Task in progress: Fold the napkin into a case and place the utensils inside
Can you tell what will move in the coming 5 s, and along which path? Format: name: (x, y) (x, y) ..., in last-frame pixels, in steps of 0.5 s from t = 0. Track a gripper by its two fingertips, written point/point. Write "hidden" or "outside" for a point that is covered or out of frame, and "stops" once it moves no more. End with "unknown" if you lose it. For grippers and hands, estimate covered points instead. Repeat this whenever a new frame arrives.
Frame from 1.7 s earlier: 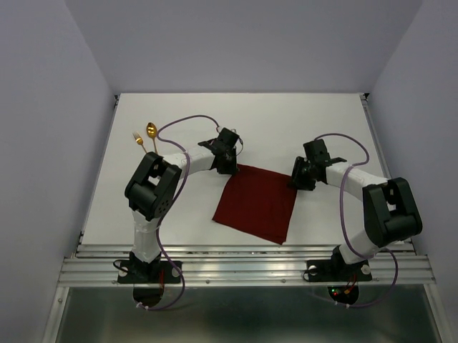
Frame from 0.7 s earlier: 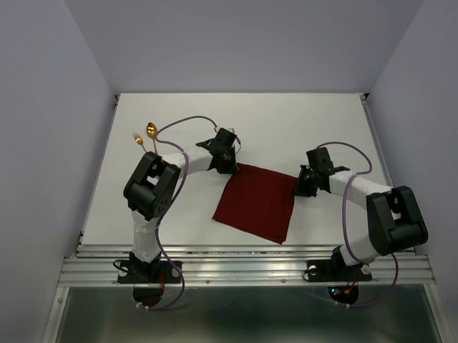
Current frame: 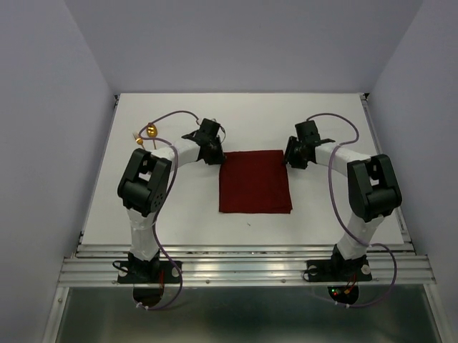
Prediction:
dark red napkin: (254, 182) (254, 182) (254, 182) (254, 182) (253, 182) (253, 181) (257, 187) (258, 188) (259, 190) (260, 192) (261, 194)
robot's left gripper: (222, 162)/(225, 162) (215, 155)/(222, 153) (210, 160)/(217, 157) (210, 160)/(218, 158) (211, 160)/(218, 158) (211, 161)/(218, 159) (211, 162)/(218, 160) (217, 164)/(223, 162) (228, 166)/(232, 164) (229, 174)/(233, 173) (230, 185)/(234, 184)
robot's right gripper: (284, 162)/(293, 165) (291, 179)/(301, 183) (288, 201)/(295, 204) (286, 202)/(291, 205) (287, 204)/(288, 204) (287, 194)/(287, 194) (287, 214)/(292, 215) (287, 185)/(293, 187) (285, 164)/(286, 164) (287, 162)/(287, 162) (284, 165)/(284, 165)

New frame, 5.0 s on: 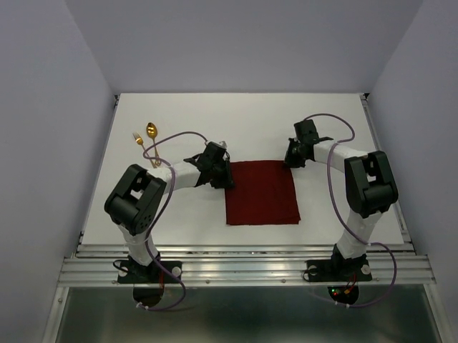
robot's left gripper: (230, 186)/(234, 185) (246, 163)/(250, 162) (270, 168)/(272, 167) (274, 167)/(276, 167) (273, 169)/(275, 169) (268, 159)/(270, 158) (269, 161)/(270, 160) (269, 166)/(269, 166) stops
robot's right gripper: (284, 165)/(284, 165) (290, 156)/(291, 156) (298, 161)/(301, 163) (287, 166)/(296, 169) (284, 169)/(293, 172) (284, 165)/(293, 168) (282, 164)/(291, 166) (283, 165)/(284, 165) (284, 164)/(284, 164) (282, 162)/(282, 162) (267, 165)/(267, 165)

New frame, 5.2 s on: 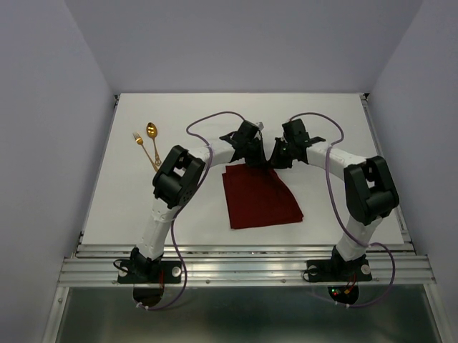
robot's left gripper: (268, 166)/(268, 166) (265, 165)/(265, 165) (260, 164)/(260, 164) (256, 172)/(256, 172) (251, 168)/(251, 168) (248, 167)/(248, 167) (249, 168)/(249, 168) (251, 167)/(251, 167) stops
robot's right gripper: (266, 166)/(266, 166) (264, 165)/(264, 165) (262, 166)/(262, 166) (259, 165)/(260, 165) (259, 165)/(260, 165) (261, 164)/(261, 164) (262, 163)/(262, 163) (260, 155)/(260, 155) (259, 157)/(259, 157) stops

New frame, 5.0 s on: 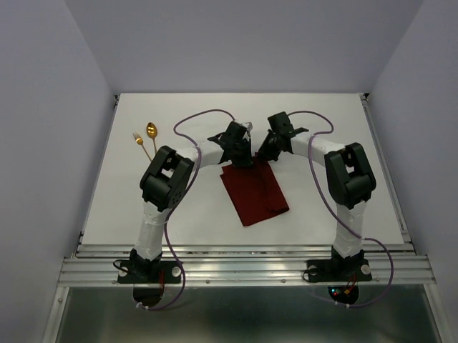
robot's left gripper: (253, 166)/(253, 166) (253, 166)/(253, 166) (254, 165)/(254, 165) (251, 165)/(251, 165) (246, 169)/(251, 169) (264, 177)/(268, 177) (265, 181)/(267, 181) stops
robot's right gripper: (256, 157)/(257, 157) (256, 159)/(256, 159) (256, 160)/(257, 160) (257, 160)/(257, 160) (257, 161)/(257, 161) (257, 161)/(257, 161) (257, 161)/(257, 161) (256, 157)/(261, 160) (264, 160)/(269, 162) (275, 186)/(275, 186) (275, 194)/(275, 194)

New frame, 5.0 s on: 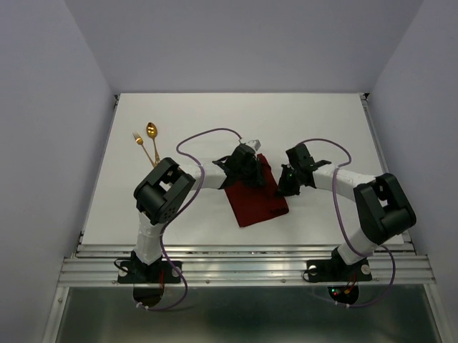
robot's left gripper: (263, 183)/(265, 183) (258, 175)/(261, 174) (258, 152)/(264, 150) (246, 157)/(263, 155) (245, 157)/(259, 155) (244, 162)/(257, 161) (249, 163)/(251, 163) (251, 163)/(251, 163) (251, 165)/(251, 165) (251, 165)/(251, 165) (250, 154)/(253, 153)
robot's right gripper: (275, 194)/(275, 194) (274, 194)/(274, 194) (274, 194)/(274, 194) (274, 194)/(274, 194) (274, 194)/(274, 194) (274, 194)/(274, 194) (274, 194)/(274, 194) (274, 183)/(277, 184) (262, 165)/(262, 165) stops

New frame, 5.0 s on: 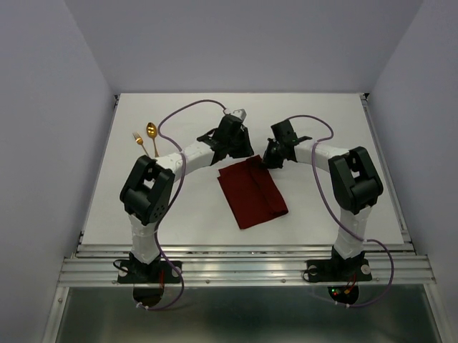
dark red napkin: (252, 192) (252, 192) (252, 192) (252, 192) (251, 192) (250, 192) (249, 192) (249, 192) (250, 192) (250, 192) (233, 189)
robot's left gripper: (250, 154)/(253, 153) (254, 163)/(254, 163) (250, 162)/(250, 162) (250, 163)/(250, 163) (250, 163)/(250, 163) (250, 163)/(250, 163) (250, 163)/(250, 163) (251, 164)/(251, 164) (251, 164)/(251, 164) (251, 164)/(251, 164) (249, 164)/(256, 165)
robot's right gripper: (262, 166)/(262, 166) (261, 166)/(261, 166) (262, 166)/(262, 166) (271, 171)/(274, 172) (276, 208)/(278, 209) (276, 203)/(279, 203) (279, 203)/(281, 203) (278, 211)/(278, 211) (268, 178)/(268, 179) (257, 157)/(257, 157) (260, 163)/(260, 163)

